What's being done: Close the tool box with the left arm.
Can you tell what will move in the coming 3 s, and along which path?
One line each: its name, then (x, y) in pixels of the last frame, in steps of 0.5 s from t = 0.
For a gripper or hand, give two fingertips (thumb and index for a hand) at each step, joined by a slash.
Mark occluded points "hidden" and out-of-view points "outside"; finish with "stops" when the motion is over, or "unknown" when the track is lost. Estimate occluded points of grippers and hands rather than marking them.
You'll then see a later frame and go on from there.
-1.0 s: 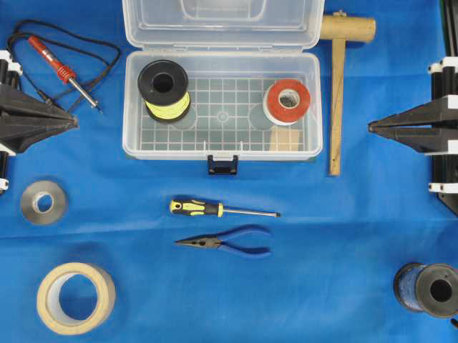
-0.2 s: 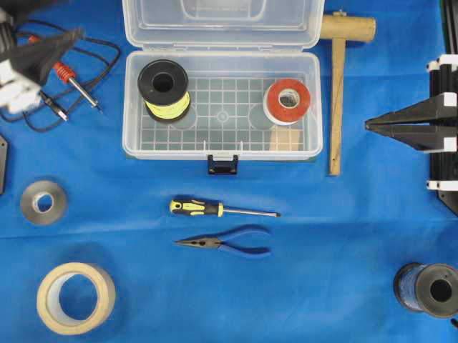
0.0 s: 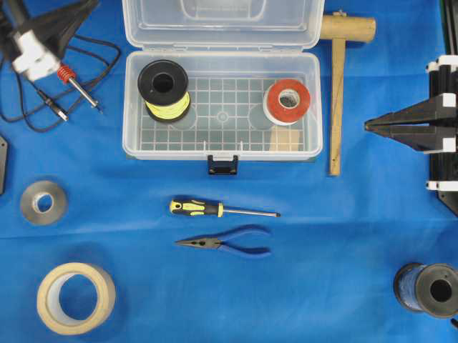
translucent plastic tool box lid: (223, 23) (223, 23) (223, 23) (226, 23) (228, 23) (230, 24) (226, 82)
left gripper: (95, 0)/(98, 4) outside outside outside outside (189, 51)/(188, 54) (165, 161)/(164, 165)
right gripper: (364, 124)/(364, 128) (362, 124)/(362, 128) (356, 127)/(356, 131) stops
human hand: outside (42, 342)/(47, 336) (61, 327)/(72, 311) outside outside outside outside

